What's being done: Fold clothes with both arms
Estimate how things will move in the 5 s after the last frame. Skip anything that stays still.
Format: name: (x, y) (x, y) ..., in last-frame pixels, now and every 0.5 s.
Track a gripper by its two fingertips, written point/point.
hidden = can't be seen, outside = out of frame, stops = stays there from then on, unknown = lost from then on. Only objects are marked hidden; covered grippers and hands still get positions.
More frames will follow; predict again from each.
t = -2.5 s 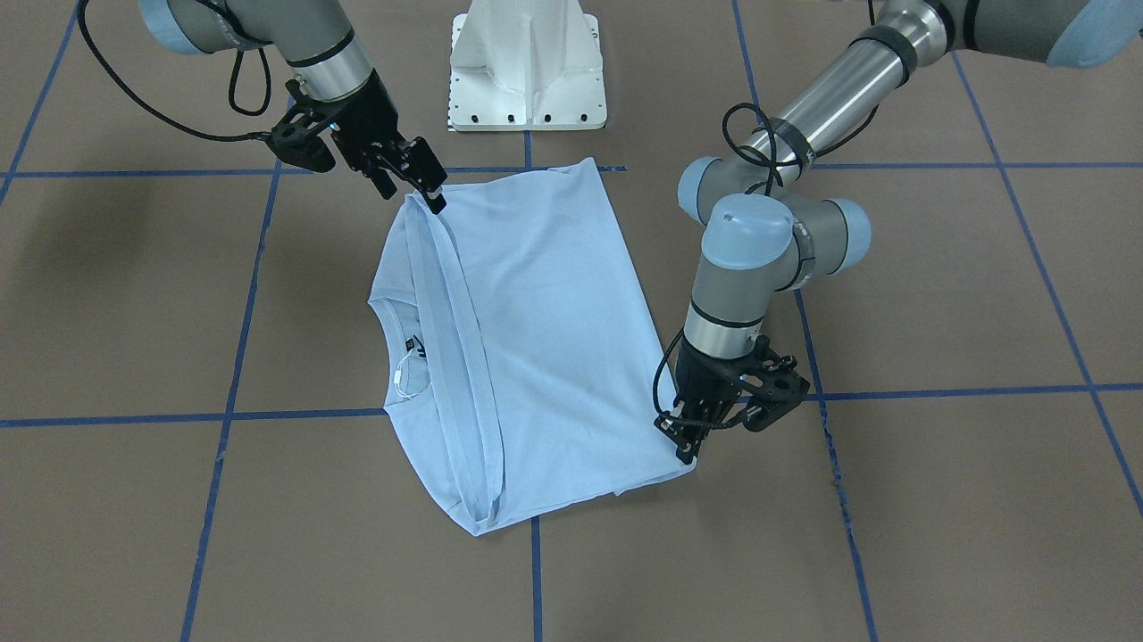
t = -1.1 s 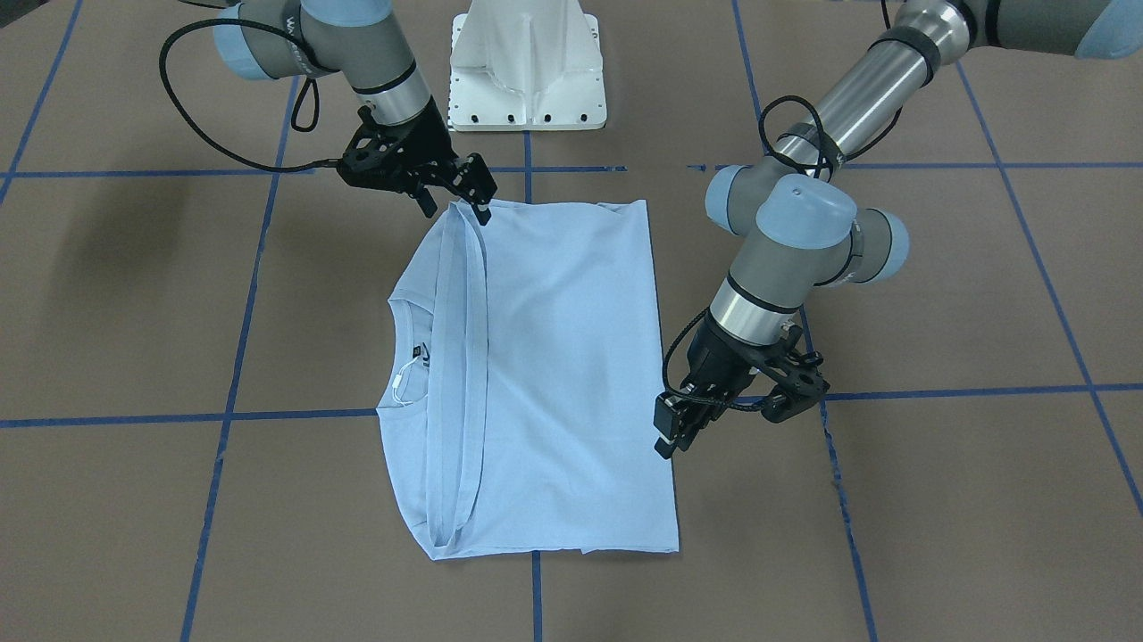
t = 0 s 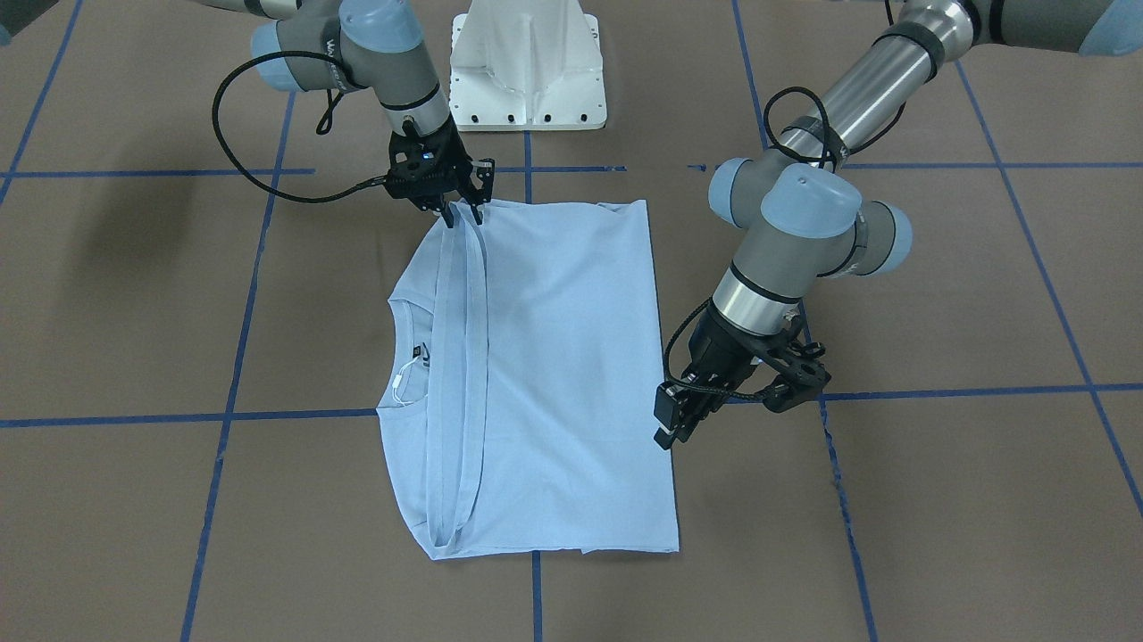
robot's left gripper: (677, 440)/(661, 446) (676, 439)/(660, 445) (675, 438)/(659, 445) (673, 437)/(657, 444) (674, 436)/(658, 443) (678, 435)/(661, 441) (675, 402)/(659, 406) (691, 383)/(675, 386) stops
robot's right gripper: (480, 222)/(453, 225) (476, 223)/(459, 226) (467, 221)/(467, 221) (450, 217)/(450, 217) (444, 202)/(443, 202) (463, 196)/(425, 201) (464, 202)/(428, 198) (468, 210)/(433, 201) (463, 220)/(429, 209) (460, 222)/(429, 212) (454, 221)/(437, 215)

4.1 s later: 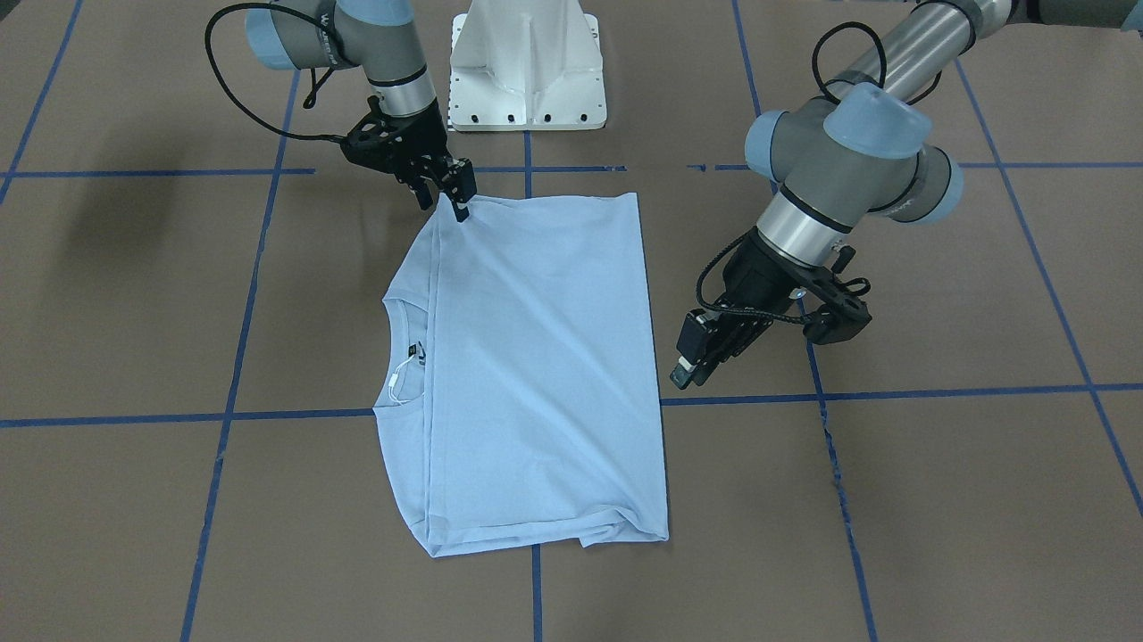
light blue T-shirt: (527, 374) (527, 374) (527, 373) (527, 373) (524, 369) (521, 364) (518, 359) (518, 358) (518, 358) (519, 351) (522, 325)
robot's left gripper: (692, 383)/(676, 386) (692, 383)/(676, 386) (693, 383)/(677, 386) (695, 379)/(679, 382) (686, 290)/(668, 293) (644, 216)/(621, 222) (628, 192)/(605, 199) (622, 185)/(602, 191) (619, 184)/(602, 188) (608, 186)/(608, 186) (597, 167)/(597, 168)
robot's right gripper: (463, 220)/(429, 209) (460, 222)/(429, 212) (452, 220)/(440, 216) (449, 211)/(448, 211) (443, 202)/(442, 201) (431, 200)/(429, 199) stops

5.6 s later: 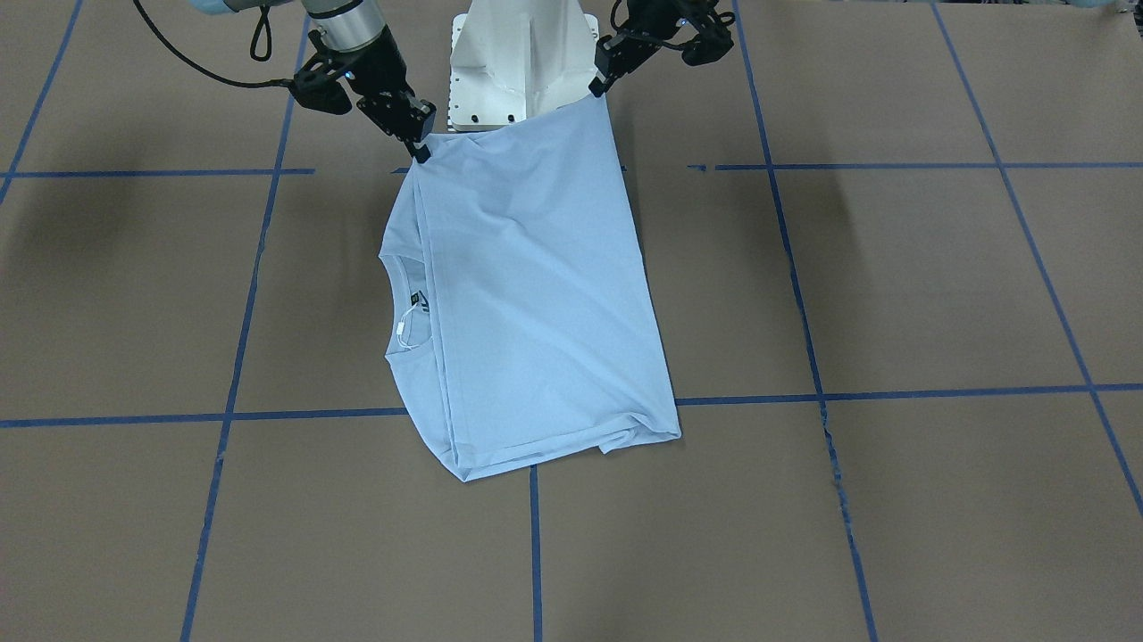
light blue T-shirt: (527, 294) (530, 326) (533, 358) (541, 370) (541, 374) stops
robot's left gripper: (594, 98)/(593, 98) (603, 131)/(602, 131) (654, 265)/(654, 265) (672, 353)/(672, 353) (724, 469)/(709, 475) (757, 450)/(704, 463) (832, 424)/(776, 426) (862, 413)/(807, 411) (863, 412)/(808, 411) (868, 409)/(814, 410) (919, 409)/(859, 403)
robot's right gripper: (425, 162)/(423, 161) (443, 202)/(442, 201) (449, 309)/(448, 308) (460, 381)/(459, 380) (432, 484)/(406, 473) (379, 519)/(320, 495) (395, 457)/(367, 447) (467, 406)/(467, 406) (472, 437)/(472, 437) (402, 519)/(402, 519) (192, 515)/(192, 515)

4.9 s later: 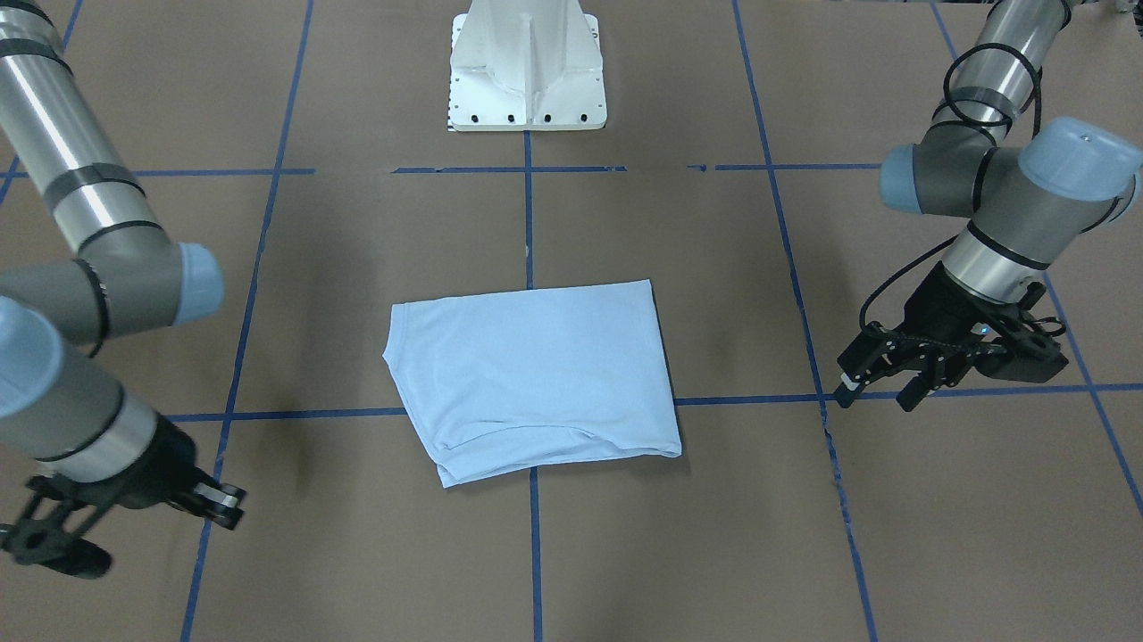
robot's left gripper: (899, 408)/(841, 404) (1085, 399)/(1009, 387) outside outside/(1140, 212) outside/(1133, 202) outside/(1132, 205) outside/(1135, 206) outside/(1136, 207) outside outside outside
robot's right gripper: (245, 522)/(245, 522) outside outside outside outside outside outside stops

